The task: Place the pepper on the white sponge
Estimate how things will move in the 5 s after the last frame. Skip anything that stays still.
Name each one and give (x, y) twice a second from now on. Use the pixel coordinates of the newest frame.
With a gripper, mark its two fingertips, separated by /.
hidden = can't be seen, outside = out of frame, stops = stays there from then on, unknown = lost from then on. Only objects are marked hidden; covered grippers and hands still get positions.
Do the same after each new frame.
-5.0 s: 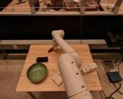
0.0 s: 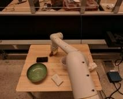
dark red pepper: (51, 54) (52, 55) (53, 57) (54, 58) (54, 59) (55, 60) (56, 62) (56, 63) (57, 64) (58, 66) (59, 67)
robot's right gripper: (53, 54)/(51, 51) (54, 52)/(52, 49) (54, 52)/(51, 49) (55, 53)/(52, 50) (55, 54)/(52, 51) (56, 55)/(52, 52) (57, 57)/(54, 54) (59, 60)/(55, 56) (59, 62)/(55, 59) (60, 64)/(56, 61) (61, 66)/(56, 63)

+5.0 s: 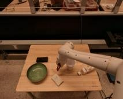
dark red pepper: (59, 67) (58, 68) (58, 69) (58, 70) (58, 71) (57, 72) (57, 73) (57, 74) (57, 75) (57, 77) (56, 78)
robot's right gripper: (61, 66)/(56, 63) (61, 68)/(57, 65) (63, 69)/(58, 66) (62, 70)/(58, 68) (62, 72)/(57, 69) (61, 74)/(56, 71) (60, 75)/(56, 72) (60, 76)/(55, 73) (60, 76)/(55, 73) (59, 76)/(55, 73) (58, 76)/(53, 73)

